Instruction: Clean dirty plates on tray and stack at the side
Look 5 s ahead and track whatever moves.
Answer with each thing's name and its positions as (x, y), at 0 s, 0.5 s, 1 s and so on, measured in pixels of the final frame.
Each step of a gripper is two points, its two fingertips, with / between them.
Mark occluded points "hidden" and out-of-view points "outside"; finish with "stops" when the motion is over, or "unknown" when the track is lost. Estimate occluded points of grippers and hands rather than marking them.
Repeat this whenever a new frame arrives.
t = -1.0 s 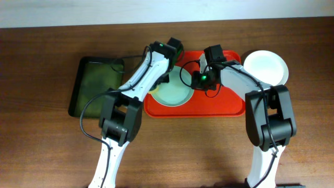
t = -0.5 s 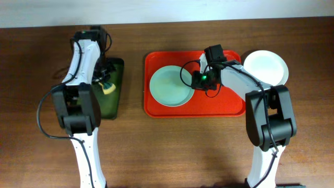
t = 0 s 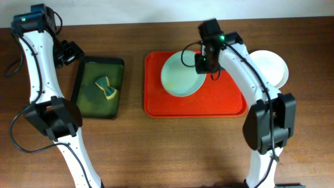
pale green plate: (183, 74) (184, 62) (216, 59) (268, 65) (266, 69) stops
robot's left gripper: (59, 77)/(81, 61) (59, 77)/(81, 61) (59, 77)/(81, 61) (59, 77)/(81, 61) (59, 77)/(81, 61) (59, 77)/(81, 61) (59, 77)/(81, 61) (59, 77)/(81, 61) (59, 77)/(81, 61) (59, 77)/(81, 61) (19, 69)/(53, 47)
robot's right gripper: (206, 69)/(206, 69) (197, 36)/(197, 36) (236, 53)/(237, 53) (289, 71)/(290, 72) (284, 74)/(310, 88) (246, 111)/(271, 119) (222, 123)/(247, 114) (234, 112)/(262, 109) (234, 113)/(261, 112) stops

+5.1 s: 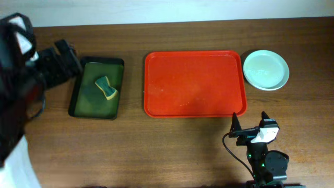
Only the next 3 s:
robot's left gripper: (33, 71)/(70, 54) (62, 125)/(93, 118) (70, 115)/(97, 111) (77, 122)/(105, 117) stops

